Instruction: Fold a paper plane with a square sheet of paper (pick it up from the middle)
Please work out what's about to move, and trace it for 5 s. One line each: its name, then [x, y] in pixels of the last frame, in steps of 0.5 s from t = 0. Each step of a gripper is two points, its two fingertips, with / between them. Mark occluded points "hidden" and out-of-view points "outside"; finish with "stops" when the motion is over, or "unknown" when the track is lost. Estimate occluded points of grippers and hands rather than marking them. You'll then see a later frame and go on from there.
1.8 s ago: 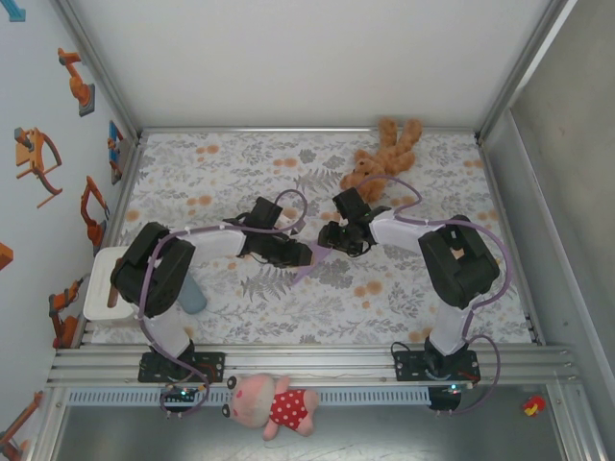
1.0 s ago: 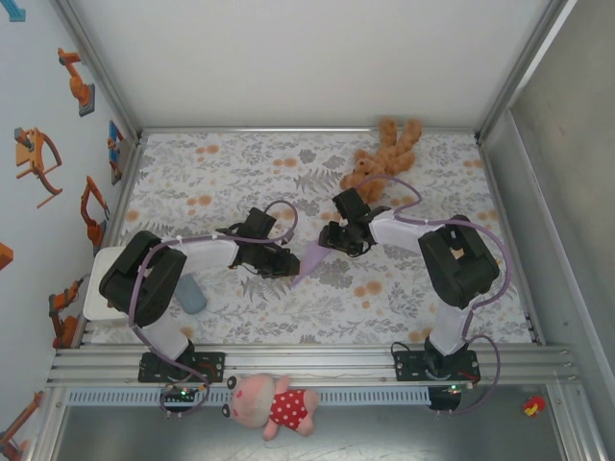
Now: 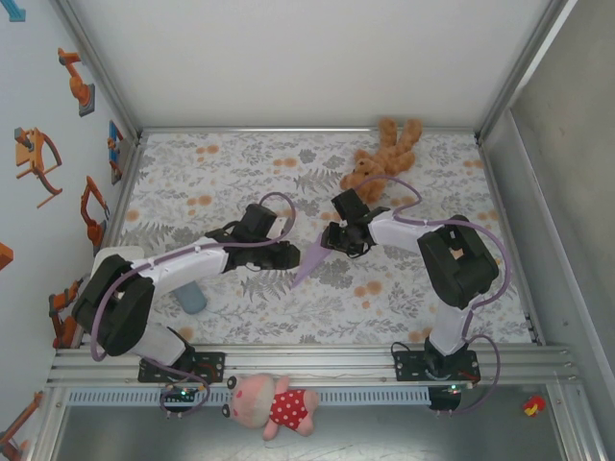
robot's left gripper: [293, 260]/[299, 260] [308, 269]/[311, 269] [311, 271]/[314, 271] [312, 271]/[315, 271] [314, 275]/[317, 275] [315, 279]/[317, 279] [314, 278]/[316, 278] [314, 278]/[316, 278] [313, 274]/[315, 274] [313, 275]/[316, 275] [311, 281]/[313, 281]

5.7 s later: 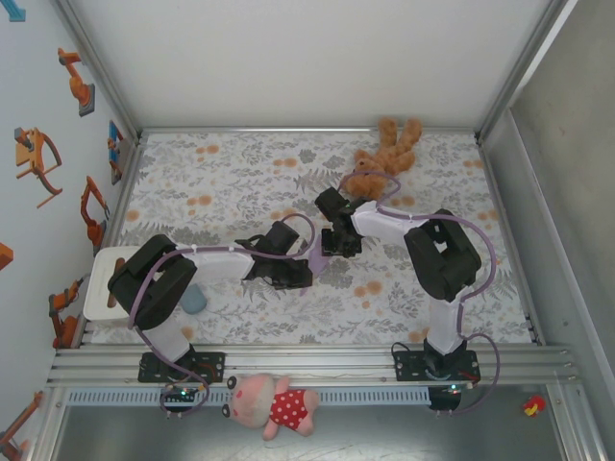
robot's left gripper: [310, 284]/[312, 284] [311, 285]/[311, 285] [311, 286]/[311, 285] [307, 287]/[309, 287] [308, 290]/[311, 290] [308, 290]/[310, 290] [307, 292]/[308, 292] [306, 294]/[306, 294] [307, 279]/[308, 278] [313, 270]/[314, 269] [309, 272]/[310, 272]

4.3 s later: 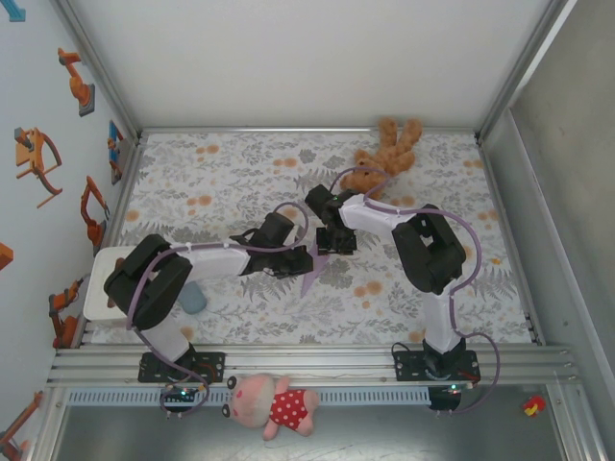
robot's right gripper: [327, 257]/[341, 257] [324, 255]/[339, 255] [323, 253]/[338, 254] [326, 251]/[339, 253] [326, 250]/[339, 254] [325, 252]/[339, 255] [325, 252]/[339, 255] [324, 247]/[337, 248] [314, 241]/[317, 241] [310, 250]/[311, 250] [309, 249]/[310, 249]

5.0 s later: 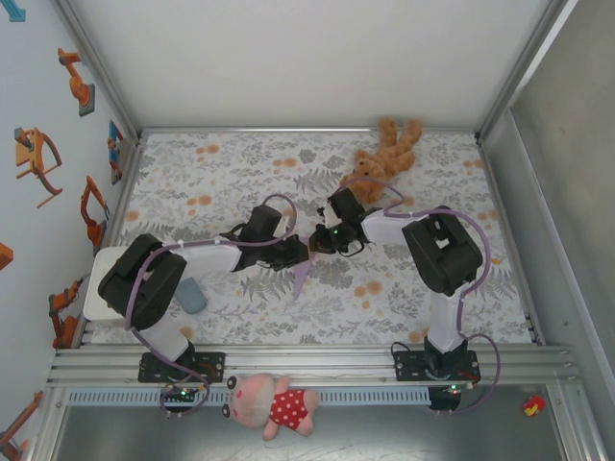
robot's left gripper: [309, 258]/[310, 258] [311, 267]/[311, 267] [306, 280]/[306, 280] [290, 300]/[290, 300] [306, 264]/[306, 264] [307, 267]/[307, 267] [307, 267]/[307, 267] [307, 267]/[307, 267] [300, 257]/[308, 255] [235, 261]/[261, 249] [217, 273]/[244, 259]
robot's right gripper: [309, 249]/[310, 249] [309, 249]/[310, 249] [310, 249]/[310, 250] [310, 249]/[310, 249] [309, 249]/[310, 249] [309, 248]/[309, 248] [309, 248]/[310, 248] [323, 231]/[323, 231] [334, 226]/[337, 227] [297, 246]/[319, 246] [295, 257]/[316, 255]

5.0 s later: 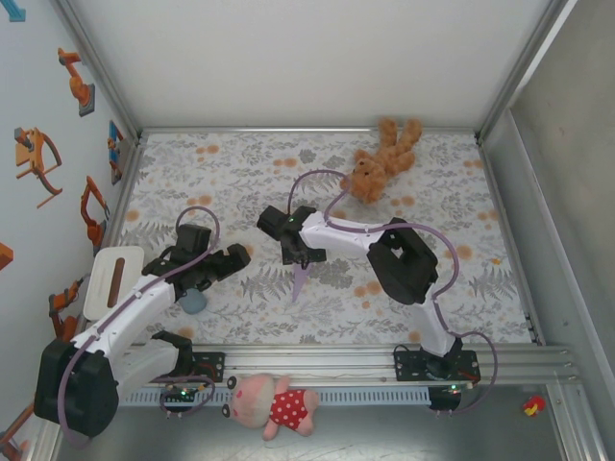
purple folded paper plane: [304, 262] [308, 264] [309, 264] [305, 262] [300, 260] [295, 257] [296, 257] [296, 257] [300, 250] [301, 252] [302, 255]
robot's left gripper: [217, 273]/[244, 259] [217, 274]/[244, 261] [217, 276]/[245, 262] [218, 276]/[246, 262] [228, 262]/[252, 247] [256, 269]/[277, 256] [274, 259]/[289, 251] [284, 253]/[287, 252] [282, 250]/[282, 250] [279, 258]/[281, 258] [279, 260]/[281, 260]
robot's right gripper: [295, 257]/[316, 255] [303, 256]/[320, 254] [307, 256]/[317, 255] [318, 250]/[318, 250] [308, 234]/[308, 234] [307, 253]/[307, 253] [307, 252]/[307, 252] [307, 252]/[307, 252] [317, 245]/[317, 245] [320, 252]/[320, 252] [321, 254]/[322, 254]

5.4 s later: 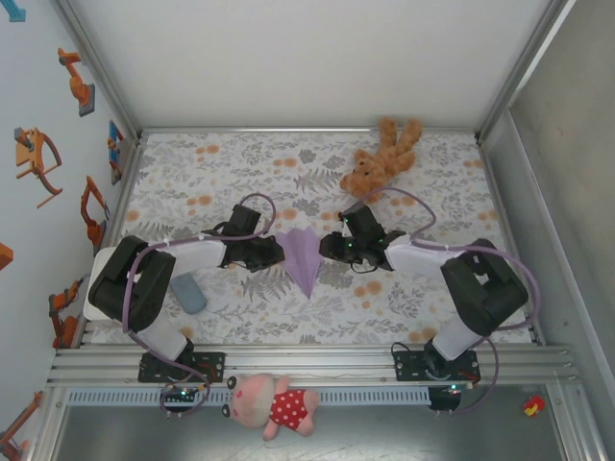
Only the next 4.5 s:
purple folded paper plane: [302, 256] [302, 256] [302, 256] [302, 258] [302, 258] [303, 256] [304, 256] [306, 256] [309, 255] [305, 217]
robot's left gripper: [282, 259]/[284, 259] [283, 259]/[285, 258] [284, 259]/[285, 258] [285, 259]/[286, 258] [285, 258]/[287, 257] [285, 258]/[287, 258] [285, 258]/[287, 258] [284, 259]/[287, 257] [265, 249]/[277, 243] [222, 258]/[249, 245]
robot's right gripper: [321, 249]/[329, 251] [306, 262]/[317, 263] [298, 267]/[309, 267] [290, 272]/[305, 270] [296, 275]/[310, 272] [301, 268]/[310, 267] [300, 269]/[309, 267] [307, 270]/[314, 269] [312, 270]/[314, 269] [307, 230]/[308, 230]

